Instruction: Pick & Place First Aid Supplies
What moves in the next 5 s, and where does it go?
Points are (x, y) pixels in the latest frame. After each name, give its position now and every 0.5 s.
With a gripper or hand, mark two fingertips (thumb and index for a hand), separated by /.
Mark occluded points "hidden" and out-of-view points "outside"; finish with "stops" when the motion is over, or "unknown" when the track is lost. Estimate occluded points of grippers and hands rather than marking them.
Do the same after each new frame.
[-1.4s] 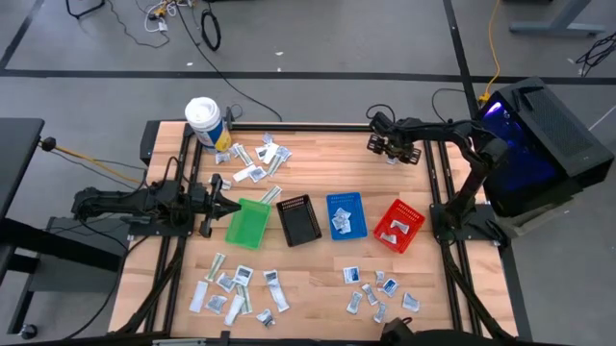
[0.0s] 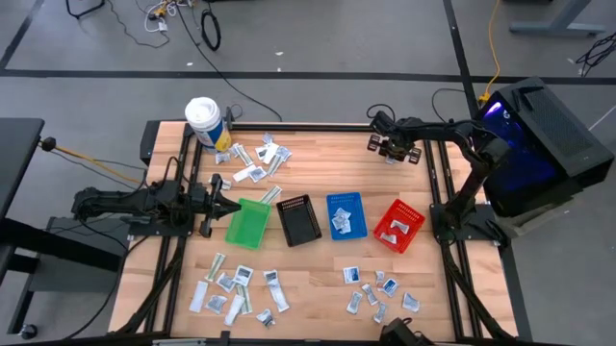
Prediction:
narrow white ointment packet: (391, 159) (388, 155) (386, 165) (385, 180) (384, 194) (390, 219) (393, 223) stops
robot's right gripper: (386, 157)/(391, 159) (382, 150)/(388, 152) (369, 154)/(374, 154) (377, 173)/(380, 170) (384, 200)/(382, 194) (396, 223)/(392, 217) (403, 226)/(399, 221) (405, 225)/(398, 215) (394, 217)/(390, 202) (386, 197)/(392, 184) (381, 173)/(391, 164)

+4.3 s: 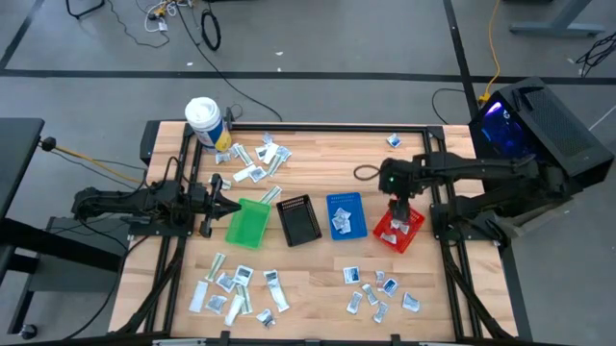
human hand: outside outside outside outside (428, 329)/(453, 318) (424, 320)/(448, 309) (425, 316)/(449, 304) stops
robot's right gripper: (388, 205)/(390, 191) (385, 186)/(394, 176) (379, 155)/(389, 147) (383, 148)/(393, 139) stops

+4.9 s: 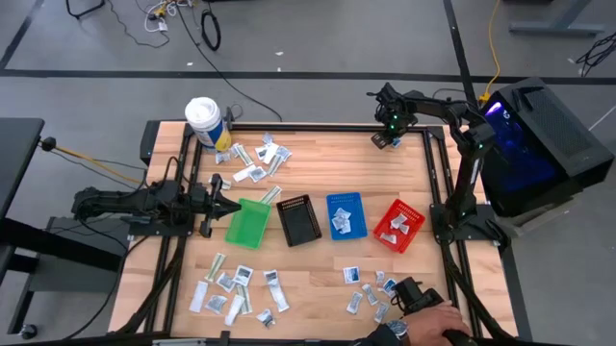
square blue and white wipe packet: (394, 140) (394, 140) (394, 140) (395, 141) (396, 139) (396, 136) hidden hidden hidden (341, 201) (343, 208)
human hand: (425, 313)/(449, 302) (425, 313)/(449, 301) (425, 313)/(449, 301) (426, 314)/(450, 302) (435, 322)/(461, 312) (447, 333)/(475, 325) outside outside outside outside outside
robot's right gripper: (385, 144)/(392, 139) (385, 144)/(391, 140) (387, 143)/(390, 141) (388, 142)/(389, 142) (389, 139)/(389, 139) (387, 137)/(387, 137) (372, 151)/(372, 151) (358, 171)/(358, 171) (346, 195)/(346, 195) (339, 204)/(339, 204) (340, 211)/(340, 211)

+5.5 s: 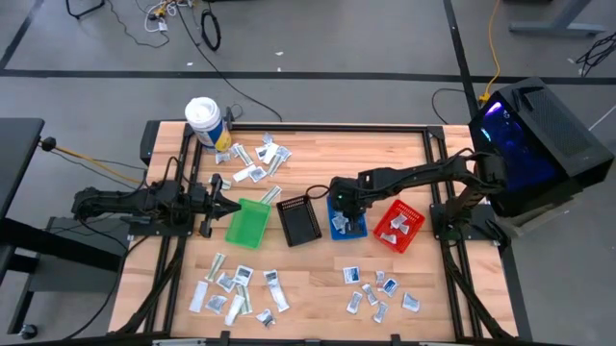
robot's right gripper: (343, 216)/(343, 216) (342, 218)/(343, 214) (342, 220)/(341, 208) (350, 248)/(346, 232) (355, 275)/(350, 257) (356, 289)/(350, 271) (350, 289)/(345, 272) (351, 286)/(347, 266) (351, 287)/(347, 266) (351, 285)/(347, 265) (351, 282)/(348, 267)

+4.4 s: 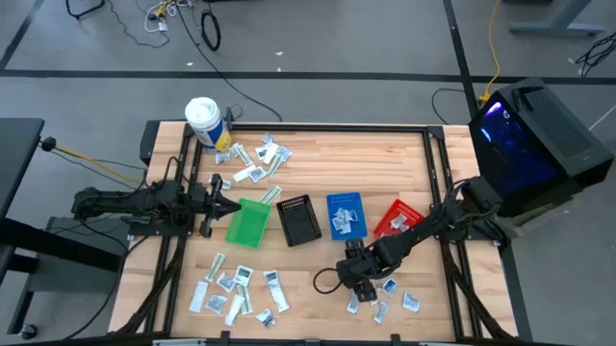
square blue and white wipe packet: hidden hidden hidden hidden hidden hidden (346, 238) (344, 221) stops
robot's right gripper: (351, 286)/(347, 265) (351, 282)/(348, 267) (351, 280)/(348, 268) (351, 280)/(349, 269) (353, 281)/(351, 269) (348, 272)/(346, 261) (339, 241)/(338, 230) (342, 220)/(342, 209) (341, 219)/(342, 208) (349, 222)/(349, 211) (348, 222)/(348, 210)

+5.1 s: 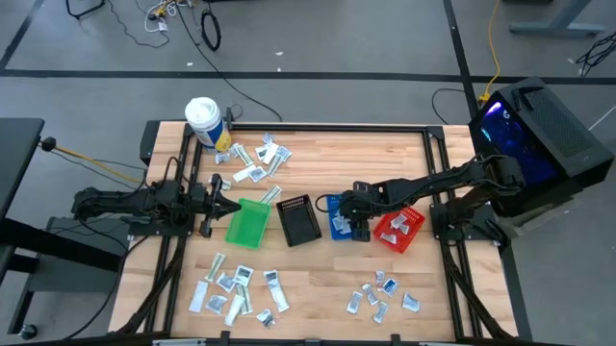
robot's right gripper: (348, 223)/(348, 210) (346, 230)/(345, 213) (362, 267)/(353, 250) (382, 289)/(365, 280) (387, 283)/(369, 278) (387, 278)/(370, 274) (386, 280)/(369, 276) (383, 280)/(372, 277) stops

